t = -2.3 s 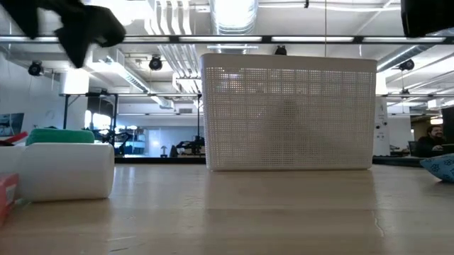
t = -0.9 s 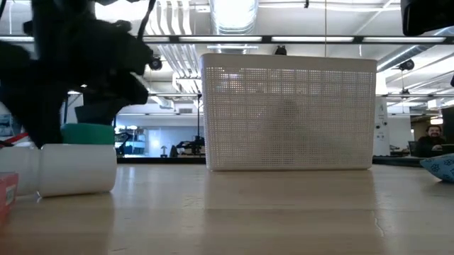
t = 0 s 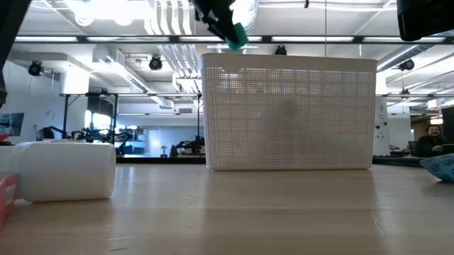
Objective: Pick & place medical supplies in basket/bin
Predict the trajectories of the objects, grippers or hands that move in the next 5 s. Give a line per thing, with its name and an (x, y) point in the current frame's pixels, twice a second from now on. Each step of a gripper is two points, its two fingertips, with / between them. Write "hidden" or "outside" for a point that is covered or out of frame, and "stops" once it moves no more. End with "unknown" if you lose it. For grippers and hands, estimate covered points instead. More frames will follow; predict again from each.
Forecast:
off-white bandage roll: hidden hidden hidden hidden hidden (96, 107) (181, 14) (245, 6) hidden hidden hidden
robot's left gripper: (234, 40)/(237, 39) (210, 43)/(210, 45) (138, 37)/(118, 29) (62, 122)/(15, 125) (67, 157)/(28, 165) (86, 150)/(75, 152) outside outside outside outside (79, 83)/(67, 48)
robot's right gripper: outside outside (425, 133)/(421, 146) (415, 135)/(404, 147) (416, 136)/(404, 148) (412, 136)/(404, 148) (400, 135)/(396, 147) (390, 131)/(394, 146) (411, 123)/(411, 143) (410, 127)/(402, 142) (417, 122)/(408, 141)

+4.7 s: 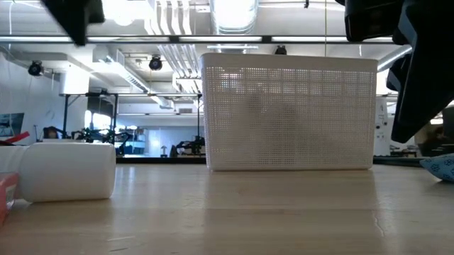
white plastic bottle: (57, 172) (55, 171) (53, 171) (51, 170) hidden (240, 7) hidden hidden hidden hidden hidden
robot's left gripper: (83, 41)/(61, 9) (91, 102)/(82, 71) (91, 168)/(71, 178) (59, 185)/(28, 202) (129, 49)/(127, 38) outside (236, 45)/(248, 37) outside outside outside outside
robot's right gripper: (406, 127)/(399, 142) (421, 124)/(414, 142) (419, 124)/(415, 143) (422, 126)/(415, 144) (416, 126)/(407, 142) (431, 114)/(423, 136) outside (386, 107)/(398, 133) (324, 69)/(334, 100) (258, 17)/(274, 67) (241, 67)/(263, 112)

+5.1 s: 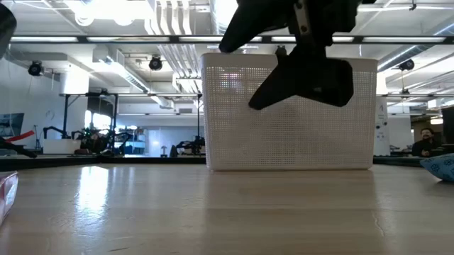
red medicine box: (4, 197) (82, 214) (99, 212) (125, 152) (151, 92) hidden hidden hidden hidden hidden hidden
robot's left gripper: outside (38, 232)/(80, 189) (117, 216)/(141, 197) (159, 207)/(163, 206) (192, 135)/(192, 135) outside (233, 41)/(234, 40) (238, 34)/(248, 27) outside outside outside
robot's right gripper: (229, 59)/(254, 107) (224, 73)/(254, 118) (254, 77)/(297, 135) (243, 111)/(283, 154) (234, 111)/(272, 151) (253, 107)/(289, 153) (249, 103)/(287, 150) (246, 104)/(282, 149) (189, 13)/(209, 72) outside outside

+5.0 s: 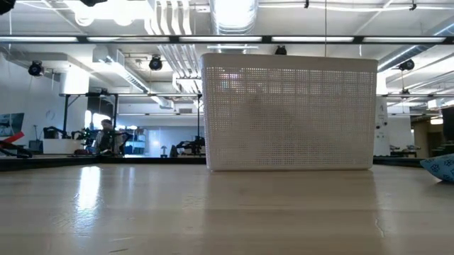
robot's left gripper: outside outside (110, 15)/outside (123, 50)/(117, 29) (124, 56)/(119, 38) (124, 56)/(119, 38) (124, 55)/(119, 36) (124, 55)/(118, 36) (119, 44)/(113, 23) (124, 56)/(119, 37) (130, 78)/(127, 63)
robot's right gripper: outside outside outside outside/(363, 0) (379, 1)/(361, 22) (384, 16)/(362, 37) (382, 26)/(361, 47) (382, 27)/(361, 47) (367, 38)/(353, 53) stops

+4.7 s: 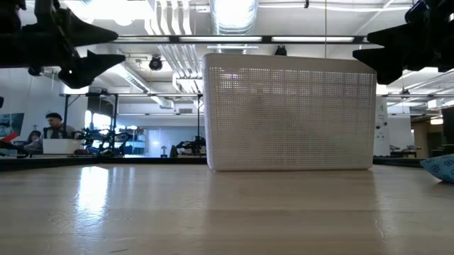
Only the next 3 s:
robot's left gripper: (127, 65)/(123, 47) (131, 87)/(128, 73) (131, 104)/(129, 94) (130, 115)/(128, 107) (129, 121)/(128, 114) stops

